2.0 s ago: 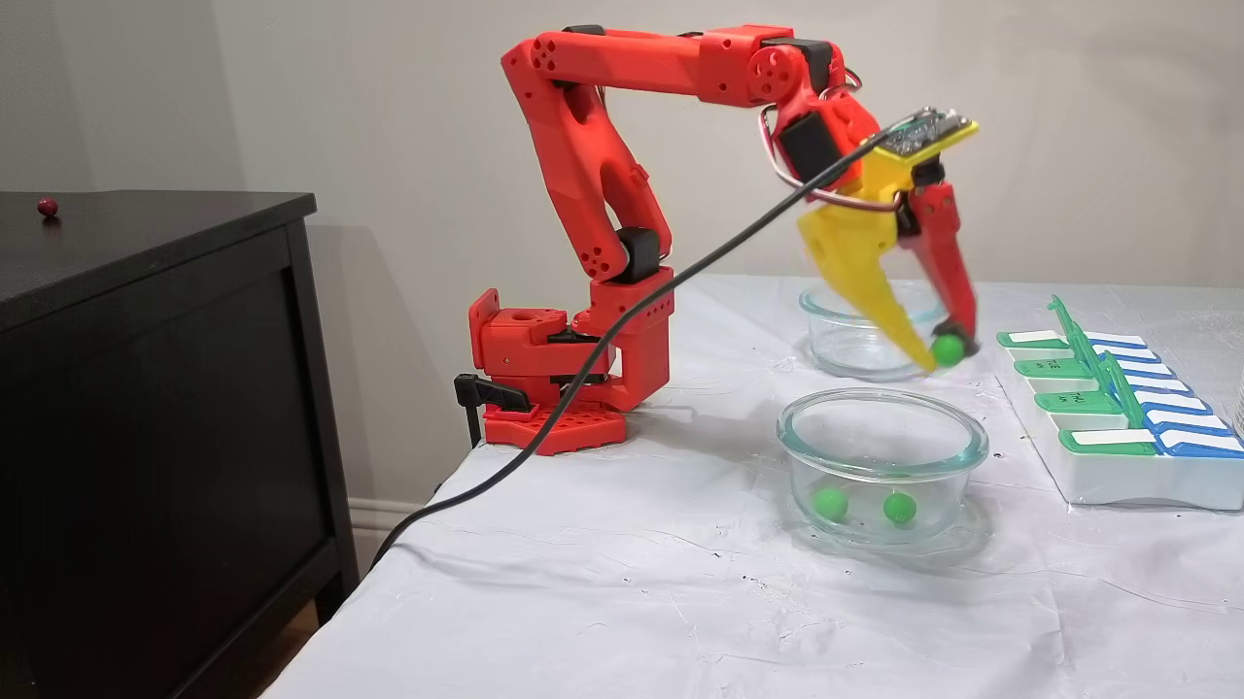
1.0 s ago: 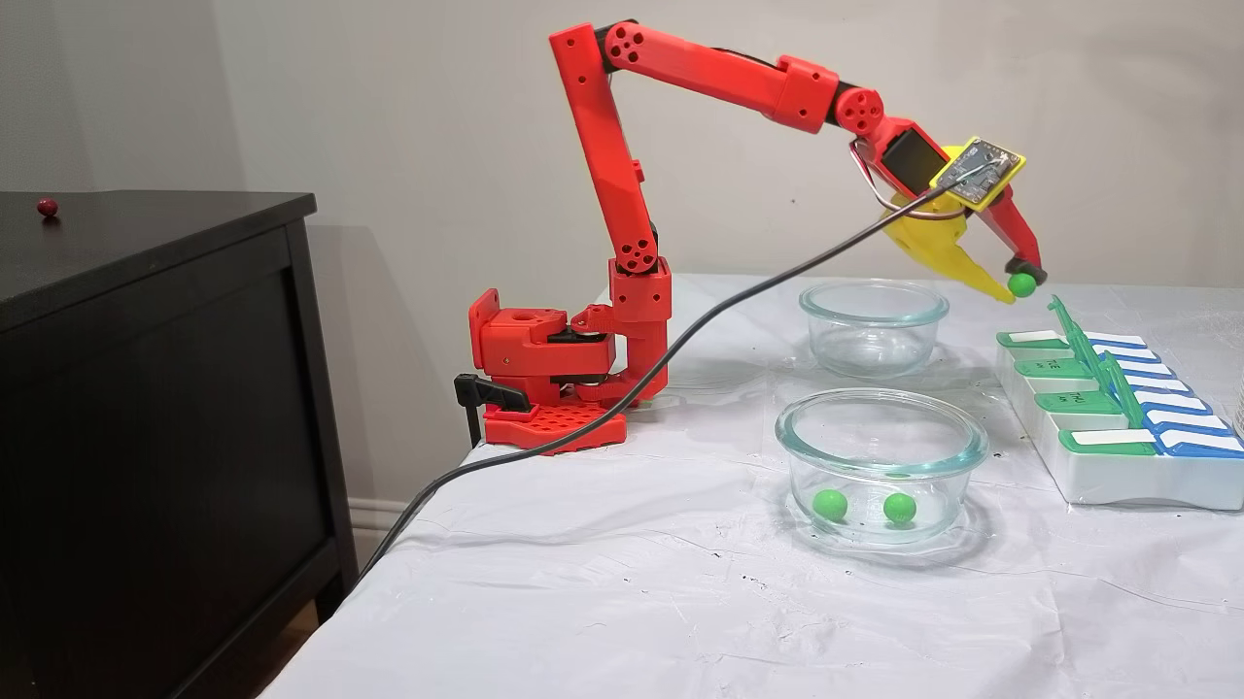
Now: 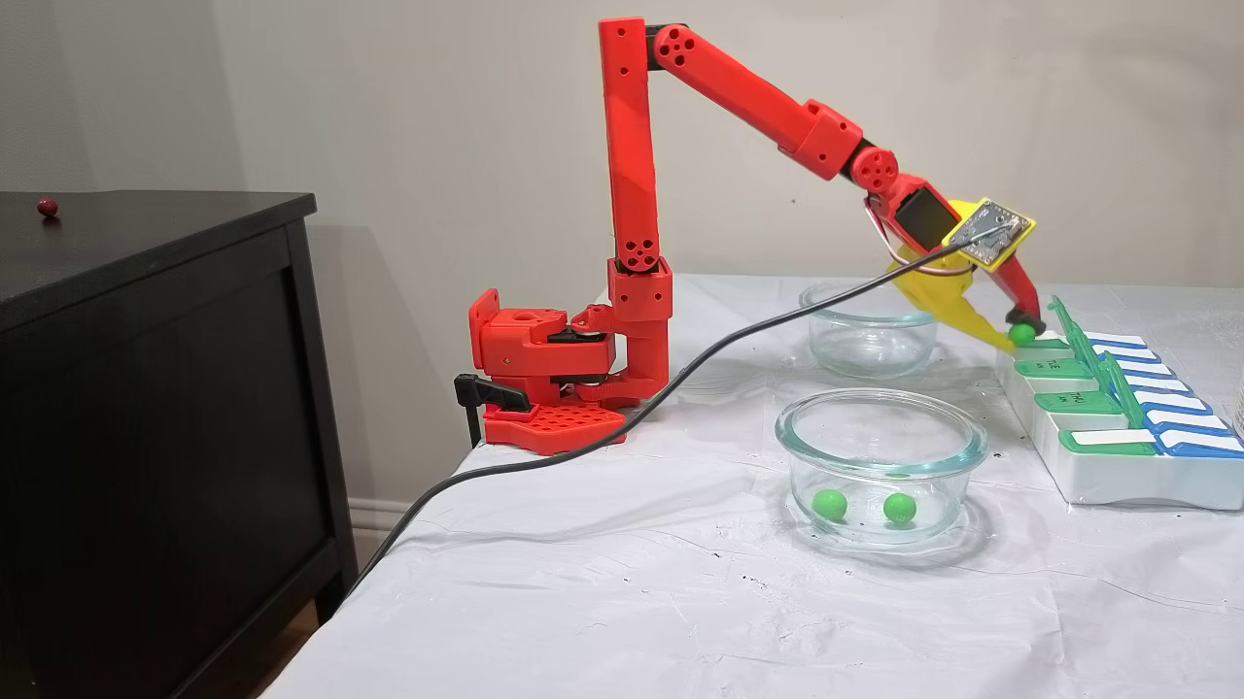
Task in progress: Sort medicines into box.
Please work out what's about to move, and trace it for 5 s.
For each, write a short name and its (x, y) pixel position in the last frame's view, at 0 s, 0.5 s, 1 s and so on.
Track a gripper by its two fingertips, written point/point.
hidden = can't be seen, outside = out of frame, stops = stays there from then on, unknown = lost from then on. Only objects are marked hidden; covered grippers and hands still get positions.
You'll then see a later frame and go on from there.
yellow and red gripper: (1013, 351)/(1038, 326) (1000, 340)/(1022, 320) (987, 329)/(1005, 314) (941, 336)/(957, 325) (846, 369)/(863, 361) (851, 409)/(852, 398) (857, 450)/(842, 436) (857, 483)/(839, 458) (853, 507)/(838, 467) (852, 505)/(831, 462) (850, 508)/(824, 466)

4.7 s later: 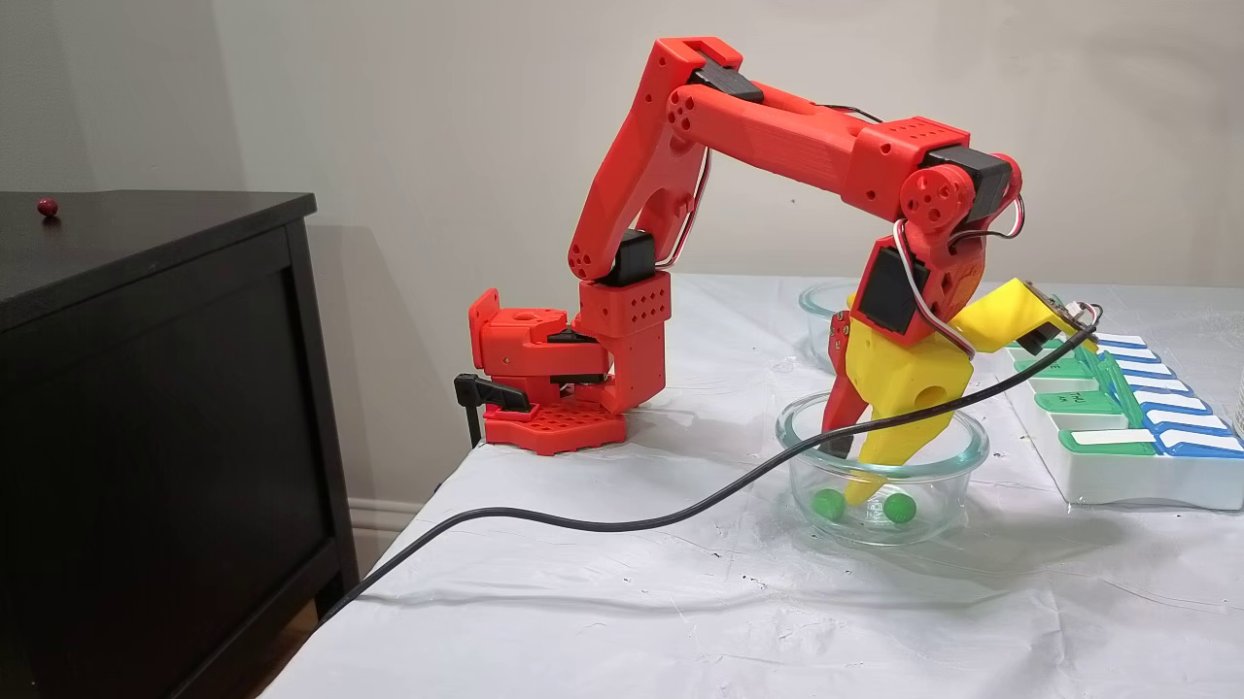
yellow and red gripper: (851, 505)/(828, 460) (849, 511)/(822, 470) (850, 519)/(820, 480) (856, 526)/(831, 491) (856, 524)/(838, 495) (842, 518)/(825, 490) (836, 513)/(818, 487) stops

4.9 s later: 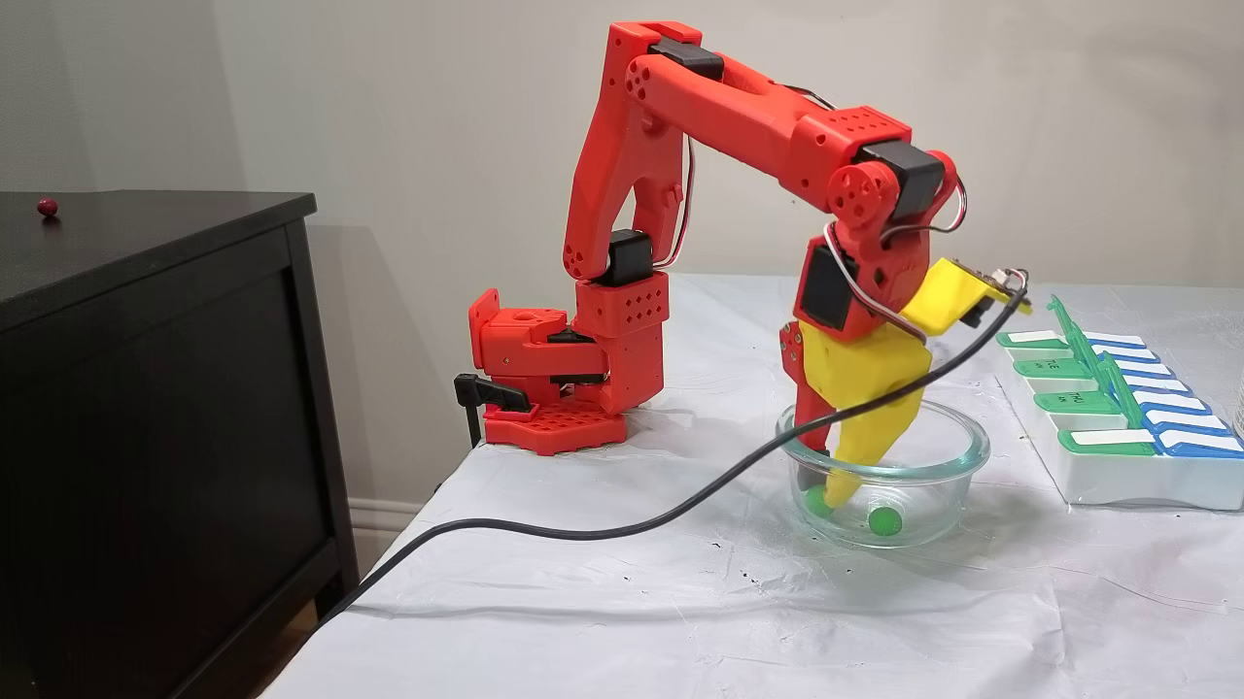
green ball: (820, 499) (820, 499) (820, 499) (821, 500) (822, 505) (824, 511) (835, 510) (845, 509) (855, 509) (864, 507) (873, 505)
yellow and red gripper: (830, 509)/(811, 487) (831, 513)/(811, 490) (833, 517)/(811, 493) (834, 520)/(810, 495) (832, 520)/(808, 496) (830, 520)/(807, 497) (830, 520)/(808, 498) (830, 520)/(809, 500) (830, 520)/(811, 501) (843, 522)/(830, 501) (855, 524)/(849, 501)

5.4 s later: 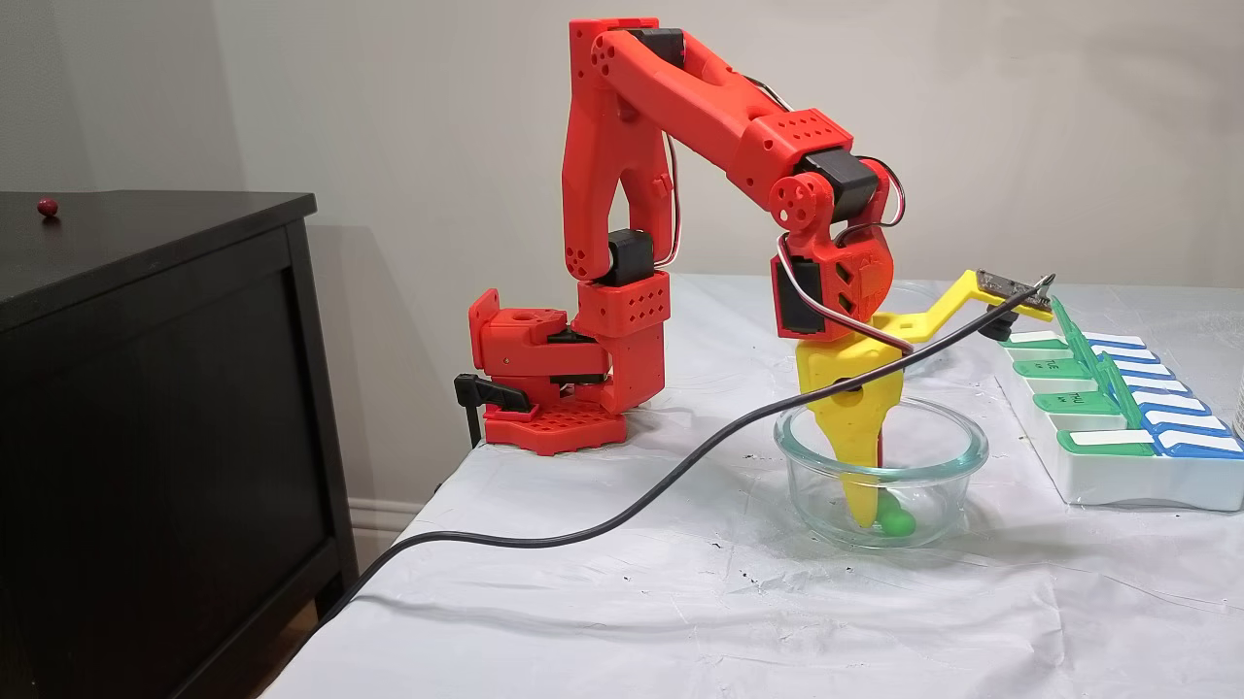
green ball: (896, 522) (901, 521) (913, 514) (906, 518) (898, 515) (902, 509) (865, 456) (970, 301) (1020, 297) (1043, 344) hidden
green ball: (882, 505) (891, 503) (922, 509) (929, 499) (933, 493) (925, 489) (888, 468) stops
yellow and red gripper: (863, 528)/(867, 497) (873, 528)/(888, 494) (890, 527)/(903, 492) (884, 534)/(900, 501) (892, 532)/(914, 507) (900, 528)/(915, 501) (855, 472)/(881, 462) (970, 322)/(995, 295) (1020, 318)/(1046, 289) (1043, 366)/(1065, 336) (1048, 386)/(1080, 342)

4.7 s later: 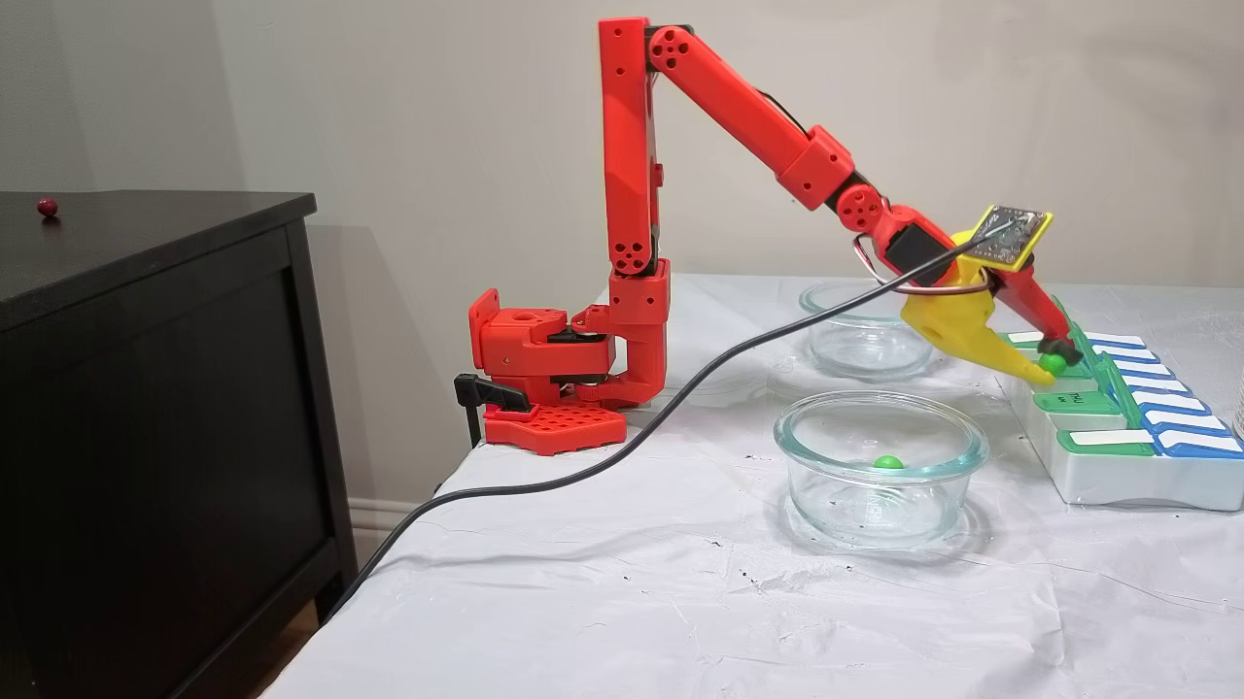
green ball: (888, 468) (888, 468) (888, 468) (888, 468) (888, 468) (888, 468) (886, 468) (884, 465) (884, 464) (902, 397) (977, 341)
yellow and red gripper: (1052, 384)/(1073, 355) (1046, 387)/(1085, 333) (987, 350)/(1016, 316) (897, 376)/(911, 369) (862, 428)/(907, 437) (863, 460)/(925, 465) (863, 476)/(919, 480) (866, 469)/(911, 480) (867, 466)/(907, 478) (884, 405)/(923, 407) (962, 358)/(998, 343)

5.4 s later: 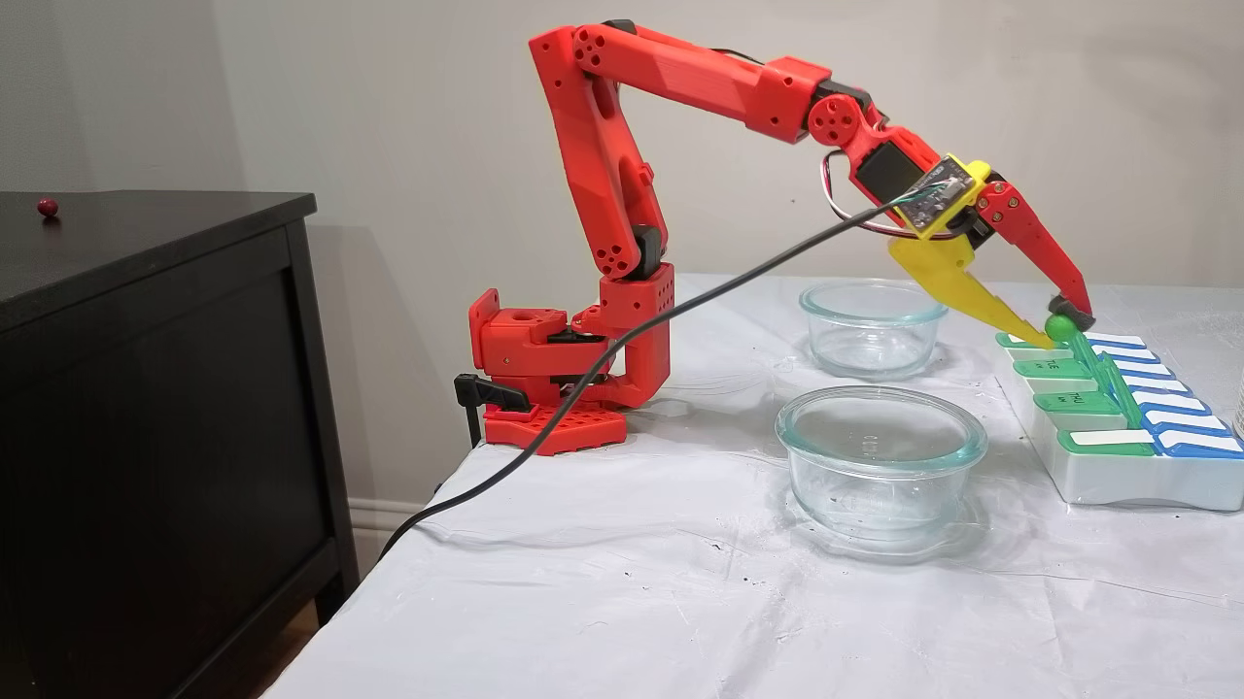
green ball: (1061, 328) (1059, 377) (1056, 405) (1054, 402) (1087, 392) hidden hidden hidden hidden hidden hidden
green pill box lid: (1063, 320) (1063, 320) (1063, 320) (1063, 320) (1063, 320) (1063, 320) (1063, 320) (1058, 327) (1053, 333) (1038, 348) (1038, 349)
yellow and red gripper: (1050, 348)/(1083, 322) (1046, 395)/(1080, 372) (1043, 422)/(1078, 401) (1040, 419)/(1075, 398) (1077, 414)/(1110, 388) (1075, 429)/(1135, 386) (1094, 344)/(1110, 328) (1084, 330)/(1097, 318) (1073, 317)/(1083, 307) (1034, 337)/(1048, 330) (1013, 344)/(1026, 338)

